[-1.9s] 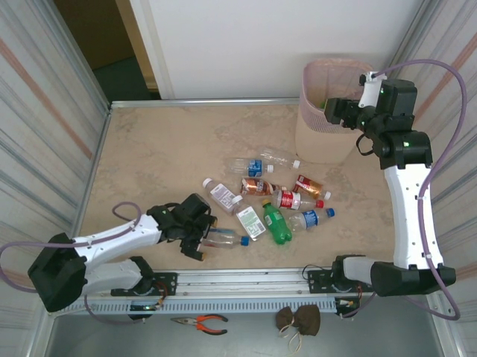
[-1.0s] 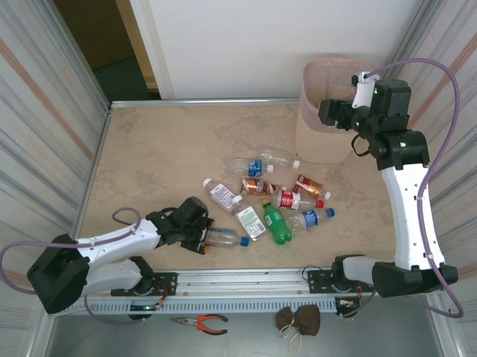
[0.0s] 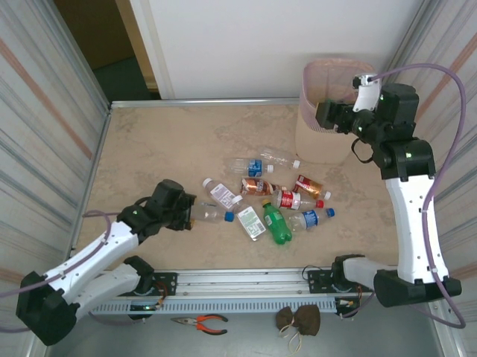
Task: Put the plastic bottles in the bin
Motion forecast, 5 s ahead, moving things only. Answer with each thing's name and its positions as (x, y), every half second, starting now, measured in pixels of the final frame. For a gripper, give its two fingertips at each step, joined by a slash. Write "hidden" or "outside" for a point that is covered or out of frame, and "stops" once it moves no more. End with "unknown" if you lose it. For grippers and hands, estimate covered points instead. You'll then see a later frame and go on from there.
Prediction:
clear bottle with blue cap and light blue label: (208, 213) (202, 167) (219, 142) (230, 141) (236, 144) (255, 129) (300, 91) (341, 82) (344, 83) (338, 91) (337, 95)
robot's left gripper: (194, 217)/(196, 202) (186, 162)/(191, 153) (209, 123)/(213, 126) (228, 121)/(227, 133) (236, 125)/(234, 139) (231, 116)/(233, 139) (210, 116)/(218, 136) (212, 121)/(220, 139) (212, 124)/(221, 142) (213, 125)/(222, 141) (217, 126)/(226, 140)
robot's right gripper: (321, 106)/(344, 104) (287, 120)/(303, 115) (253, 141)/(263, 127) (236, 157)/(239, 140) (234, 154)/(235, 141) (236, 151)/(238, 140) (290, 93)/(300, 90) (347, 72)/(353, 82) (351, 82)/(351, 95) (340, 91)/(337, 103) (342, 95)/(336, 110)

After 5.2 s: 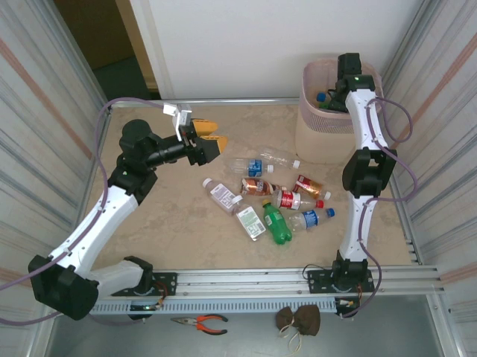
clear bottle with blue cap and light blue label: (338, 95) (340, 101) (344, 102) stops
clear bottle with white cap and purple label: (222, 196) (222, 196) (222, 196) (222, 196) (223, 196) (224, 196) (222, 191) (217, 181) (211, 171) (214, 159) (224, 146)
robot's left gripper: (217, 126)/(226, 140) (216, 128)/(225, 140) (212, 136)/(224, 141) (206, 154)/(223, 150) (198, 177)/(216, 165) (209, 193)/(227, 181) (214, 199)/(229, 187) (208, 193)/(220, 182) (198, 181)/(212, 173) (210, 143)/(224, 140) (228, 123)/(234, 136)
robot's right gripper: (345, 91)/(337, 111) (344, 94)/(335, 117) (353, 84)/(349, 110) (364, 64)/(372, 90) (370, 80)/(383, 104) (370, 92)/(384, 116) (372, 94)/(386, 118) (371, 95)/(385, 119) (365, 95)/(380, 116) (321, 94)/(336, 101) (275, 136)/(283, 118)

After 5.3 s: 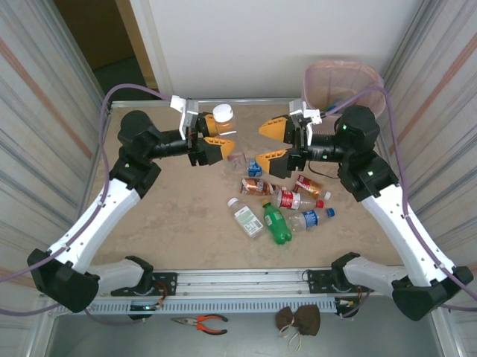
clear bottle with white cap and purple label: (230, 138) (233, 140) (236, 143) (251, 134) (302, 92) (319, 89) (327, 95) (320, 109) hidden hidden hidden
robot's left gripper: (232, 127)/(234, 144) (240, 135)/(237, 157) (242, 136)/(239, 158) (235, 124)/(237, 154) (214, 118)/(224, 145) (214, 120)/(225, 145) (214, 125)/(226, 148) (214, 125)/(225, 148) (213, 126)/(224, 149) stops
robot's right gripper: (258, 157)/(261, 131) (242, 166)/(243, 140) (238, 163)/(238, 143) (247, 151)/(251, 133) (305, 92)/(318, 87) (329, 75)/(342, 79) (315, 106)/(327, 111) (312, 117)/(327, 122) (309, 127)/(328, 130) (312, 119)/(335, 122) (325, 102)/(351, 104)

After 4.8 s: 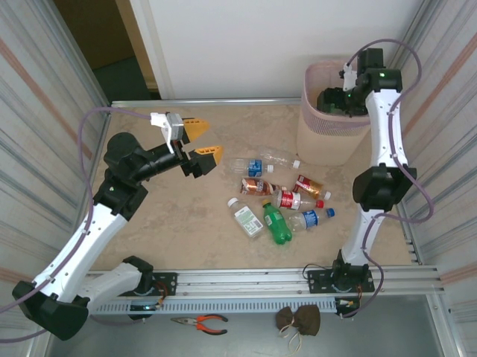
clear bottle with red cap and red label: (296, 201) (296, 201) (296, 201) (296, 201) (296, 202) (296, 202) (297, 201) (297, 192) (298, 160) (321, 105) (342, 79)
robot's left gripper: (209, 126)/(222, 149) (211, 128)/(224, 149) (210, 128)/(224, 147) (210, 131)/(223, 149) (208, 132)/(221, 150) (205, 134)/(218, 151) stops
robot's right gripper: (321, 108)/(345, 111) (323, 107)/(350, 107) (299, 155)/(323, 148) (288, 205)/(299, 186) (282, 208)/(286, 185) (283, 210)/(286, 190) (283, 207)/(285, 191) (282, 199)/(285, 183) (280, 161)/(289, 146) (315, 92)/(331, 87) (351, 52)/(365, 56)

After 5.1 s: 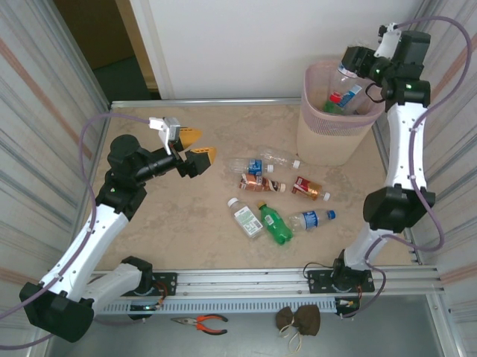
clear bottle with blue cap and light blue label: (350, 96) hidden hidden hidden (346, 105) stops
clear bottle with red cap and red label: (347, 72) (337, 87) (326, 102) (320, 106) (317, 106) stops
robot's right gripper: (347, 54)/(360, 57) (326, 81)/(337, 84) (316, 105)/(328, 108) (309, 111)/(326, 114) (316, 96)/(337, 99) (339, 87)/(362, 95) (351, 129)/(367, 146) (339, 190)/(346, 207) (330, 207)/(334, 223) (329, 214)/(332, 228) (330, 218)/(332, 227)

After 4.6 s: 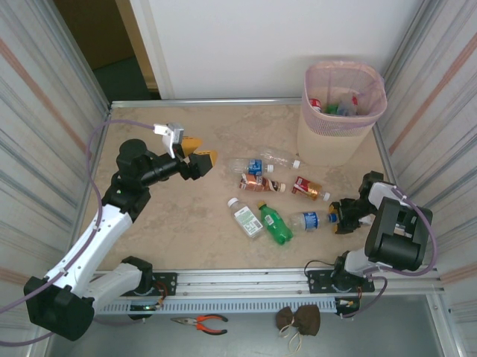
clear bottle with blue cap and dark blue label: (312, 220) (312, 219) (322, 208) (343, 171) (360, 115) (367, 95) (364, 101) (364, 105) (366, 107) stops
robot's left gripper: (202, 142)/(216, 154) (202, 142)/(216, 154) (202, 142)/(216, 154) (203, 141)/(217, 153) (203, 141)/(217, 153) (200, 139)/(214, 151) (198, 138)/(212, 151) (197, 138)/(211, 150) (196, 138)/(211, 150) (203, 140)/(216, 147) (210, 148)/(222, 150)
robot's right gripper: (329, 215)/(332, 228) (330, 218)/(332, 227) (342, 206)/(343, 214) (368, 158)/(374, 165) (372, 86)/(383, 87) (370, 57)/(381, 55) (362, 89)/(370, 88) (352, 98)/(359, 98) (348, 93)/(364, 93) (349, 79)/(368, 78) (365, 94)/(381, 96)

